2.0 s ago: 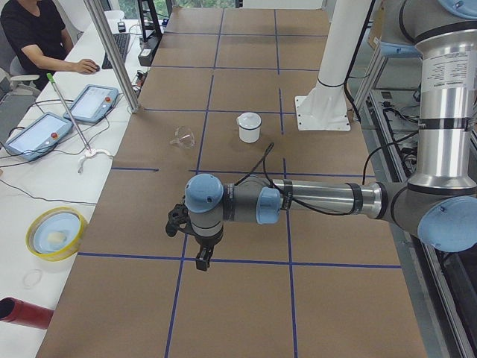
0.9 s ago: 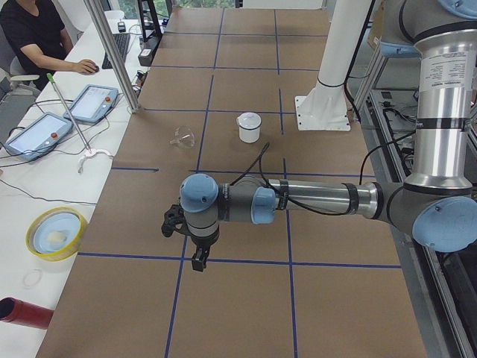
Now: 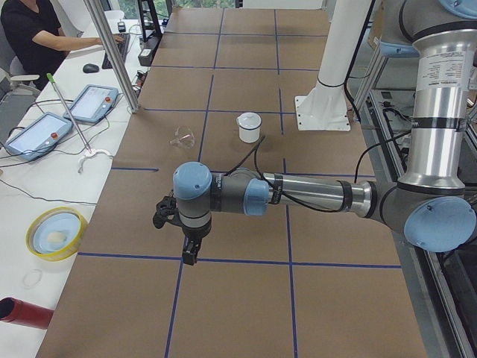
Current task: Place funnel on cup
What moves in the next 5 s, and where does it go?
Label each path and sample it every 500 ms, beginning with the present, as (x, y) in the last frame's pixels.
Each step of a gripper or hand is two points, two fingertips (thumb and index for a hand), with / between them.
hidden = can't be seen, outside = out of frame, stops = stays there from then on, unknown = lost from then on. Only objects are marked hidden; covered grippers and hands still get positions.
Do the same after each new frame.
white round lid: (249, 119) (249, 119) (249, 119) (249, 119) (249, 119) (249, 119) (249, 119) (248, 119) (247, 119) (244, 125) (241, 131)
black robot gripper: (188, 265)/(191, 262) (183, 240)/(186, 237) (191, 208)/(194, 205) (210, 170)/(213, 168) (229, 133)/(231, 131) (243, 122)/(245, 120) (248, 122)/(250, 120) (250, 120)/(252, 119) (249, 118)/(251, 118) (245, 124)/(248, 123) (242, 130)/(244, 129)
hand in image (person's right) on the left: (114, 41)/(123, 40) (114, 41)/(123, 40) (109, 46)/(118, 45) (100, 55)/(108, 56) (91, 63)/(98, 67) (92, 65)/(99, 68) (92, 65)/(99, 68) (94, 61)/(101, 62) (98, 53)/(106, 52) (105, 47)/(113, 45) (111, 41)/(120, 39)

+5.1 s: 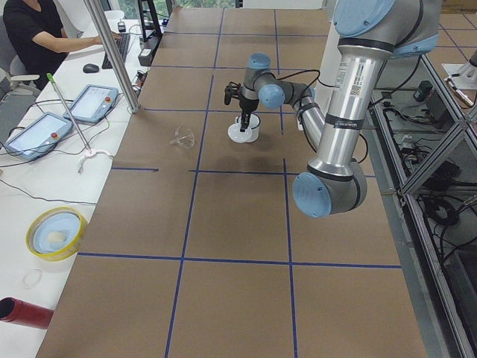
white round lid: (240, 133) (238, 144) (236, 155) (236, 159) stops
clear glass funnel: (183, 137) (183, 137) (183, 137) (183, 137) (183, 137) (183, 137) (183, 137) (183, 138) (182, 137) (187, 119) (207, 110)
black robot gripper: (241, 131)/(244, 131) (240, 143)/(242, 142) (238, 155)/(241, 154) (233, 155)/(235, 154) (223, 146)/(226, 145) (203, 128)/(208, 125) (190, 132)/(196, 130) (181, 132)/(187, 131) (176, 129)/(182, 129) (180, 110)/(186, 110) (201, 101)/(205, 101)
hand in image (person's right) on the left: (113, 40)/(121, 37) (104, 50)/(112, 50) (95, 61)/(102, 63) (92, 65)/(99, 68) (92, 65)/(99, 68) (91, 64)/(98, 67) (108, 48)/(116, 48) (115, 41)/(124, 40) (113, 43)/(122, 41) (96, 58)/(103, 61) (91, 64)/(97, 68)

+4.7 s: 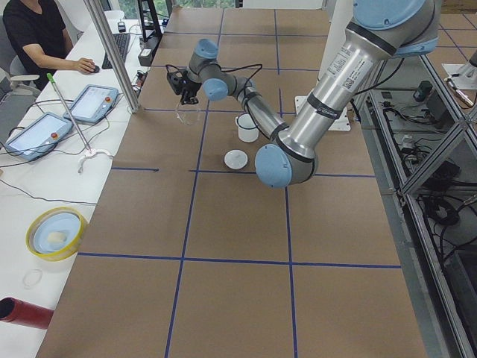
clear glass funnel: (189, 113) (217, 108) (246, 103) (255, 106) (253, 111) (251, 116) (249, 119) stops
black robot gripper: (182, 104)/(187, 104) (211, 100)/(216, 100) (241, 97)/(244, 97) (251, 101)/(254, 101) (250, 105)/(253, 105) (248, 108)/(251, 108) (247, 110)/(250, 110) (233, 109)/(236, 109) (193, 131)/(196, 130) (178, 172)/(182, 171) (187, 234)/(193, 234)
hand in image (person's right) on the left: (90, 64)/(96, 68) (91, 64)/(97, 68) (92, 65)/(99, 68) (92, 65)/(99, 68) (99, 58)/(106, 59) (107, 49)/(115, 49) (114, 41)/(123, 40) (110, 45)/(118, 45) (98, 59)/(105, 61) (92, 64)/(99, 66) (92, 61)/(100, 60)

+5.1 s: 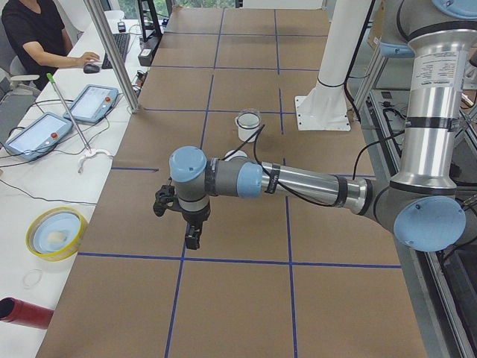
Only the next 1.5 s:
black robot gripper: (189, 249)/(196, 249) (196, 256)/(203, 256) (203, 263)/(209, 263) (209, 270)/(215, 270)
hand in image (person's right) on the left: (92, 60)/(100, 58) (92, 61)/(100, 62) (92, 63)/(99, 65) (92, 65)/(99, 69)

